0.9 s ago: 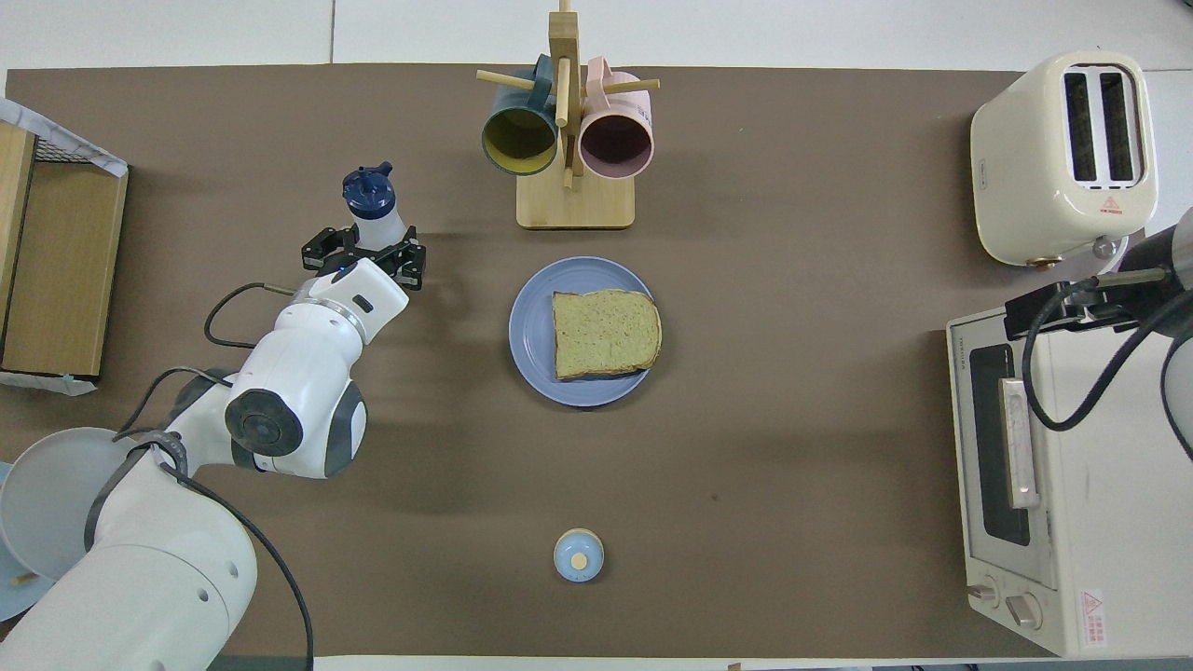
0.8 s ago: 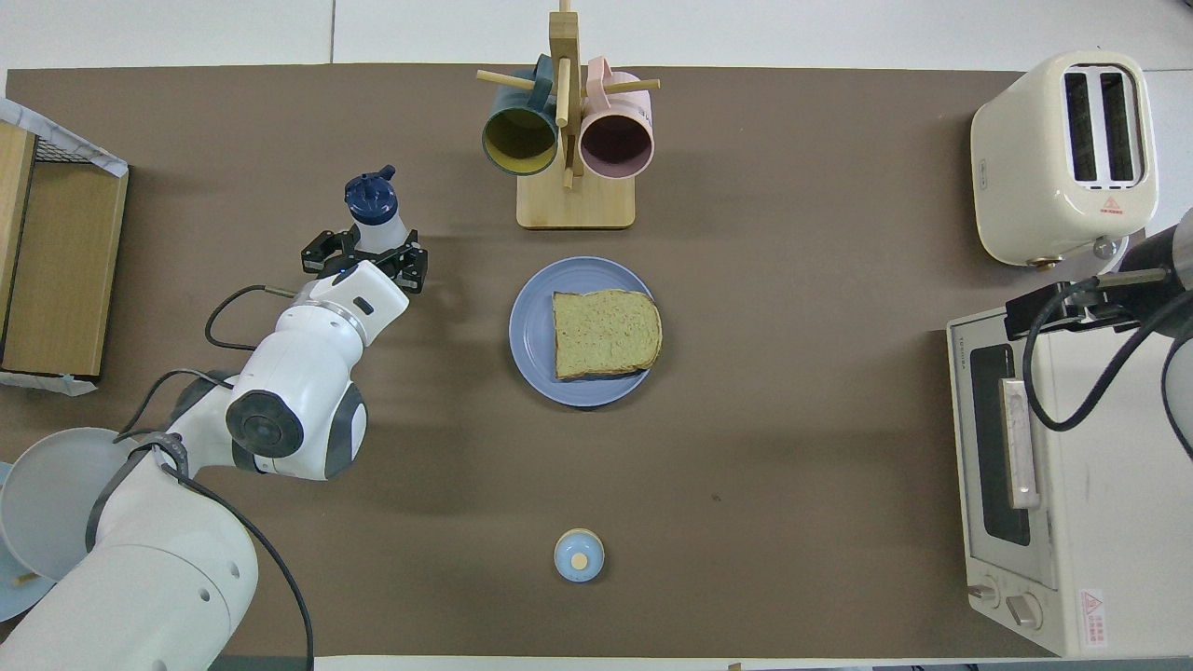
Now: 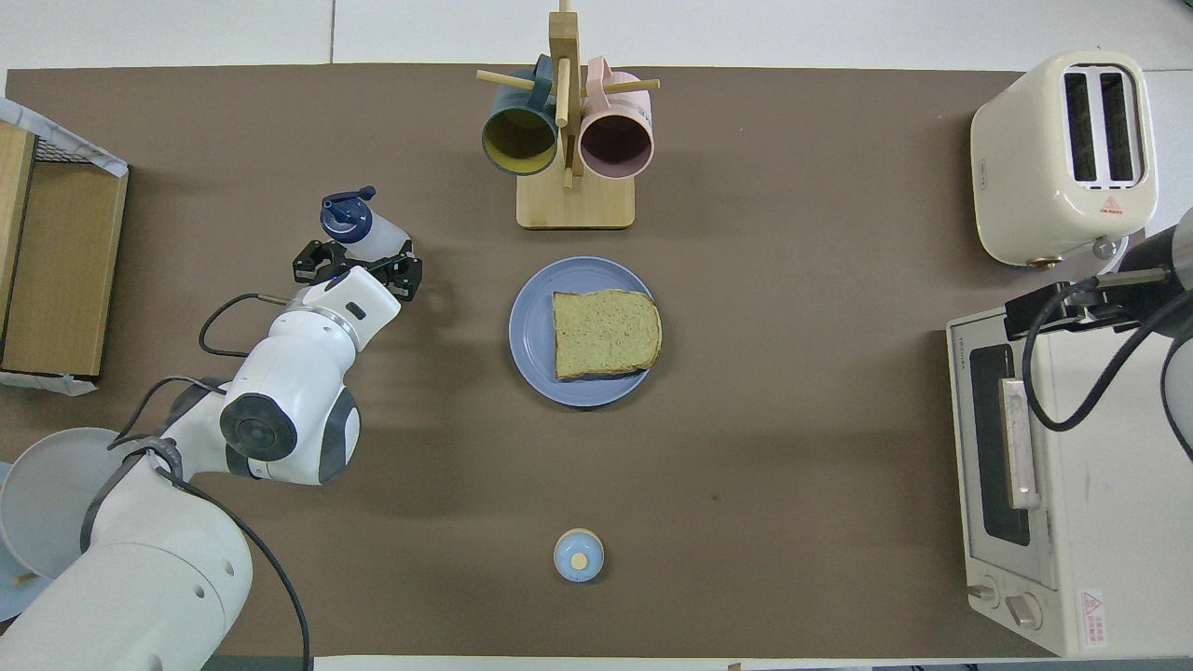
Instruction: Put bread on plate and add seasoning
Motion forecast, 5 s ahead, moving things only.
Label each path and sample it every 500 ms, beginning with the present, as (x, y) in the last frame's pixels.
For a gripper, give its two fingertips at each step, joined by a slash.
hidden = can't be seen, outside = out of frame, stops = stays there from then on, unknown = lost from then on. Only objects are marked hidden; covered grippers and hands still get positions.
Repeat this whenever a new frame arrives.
robot's left gripper: (405, 241)/(349, 232) (409, 248)/(344, 237) (406, 264)/(341, 253) (421, 301)/(354, 288) (470, 323)/(402, 307) (475, 301)/(405, 289) (436, 252)/(357, 245) (315, 227)/(228, 224) (205, 210)/(108, 215) (142, 235)/(44, 244) (147, 250)/(48, 259)

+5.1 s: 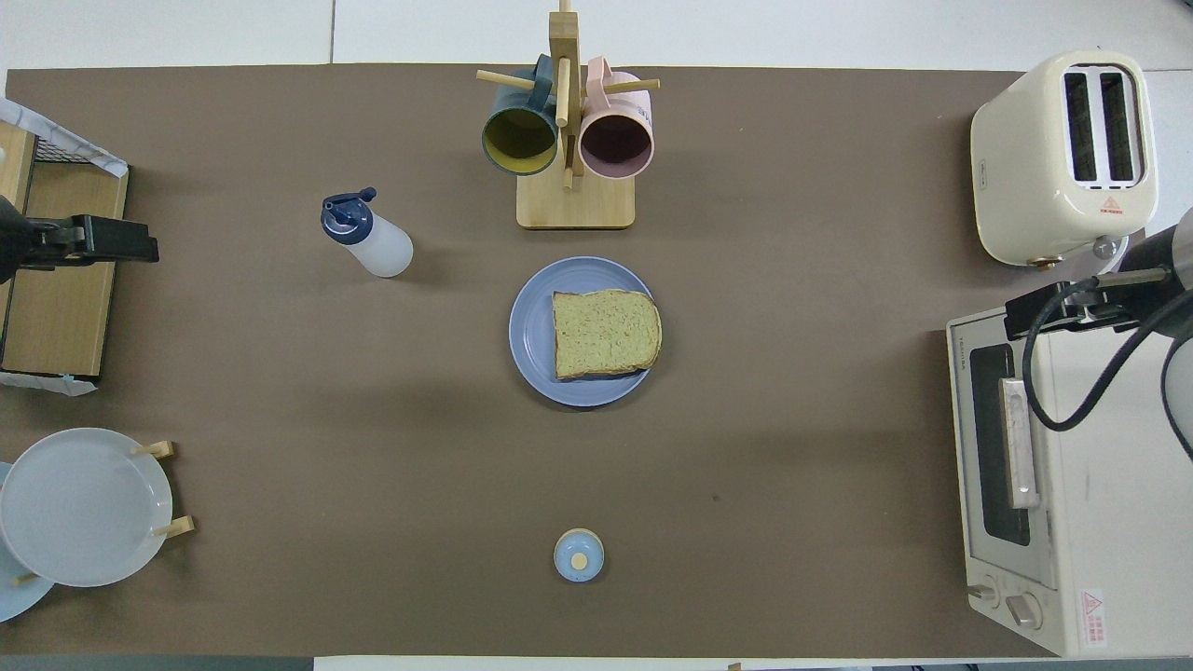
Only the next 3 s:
robot's left gripper: (149, 251)/(50, 259) (160, 248)/(57, 254) (183, 280)/(85, 281) (136, 282)/(33, 282) (143, 281)/(40, 282) stops

